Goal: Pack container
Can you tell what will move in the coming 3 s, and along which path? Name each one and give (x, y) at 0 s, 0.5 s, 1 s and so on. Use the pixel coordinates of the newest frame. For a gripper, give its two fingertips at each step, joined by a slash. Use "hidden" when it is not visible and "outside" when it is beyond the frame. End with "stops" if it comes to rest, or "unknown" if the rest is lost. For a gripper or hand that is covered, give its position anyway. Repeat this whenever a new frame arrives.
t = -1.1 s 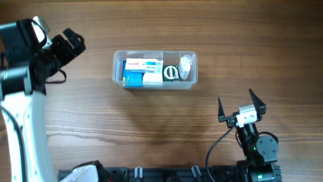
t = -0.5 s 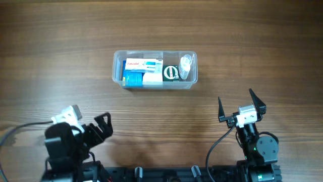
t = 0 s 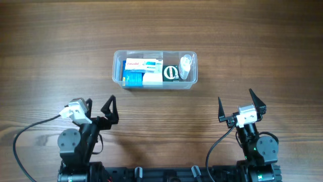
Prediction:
robot's left gripper: (91, 100)/(113, 97) (92, 95)/(118, 99) (83, 96)/(110, 96) stops

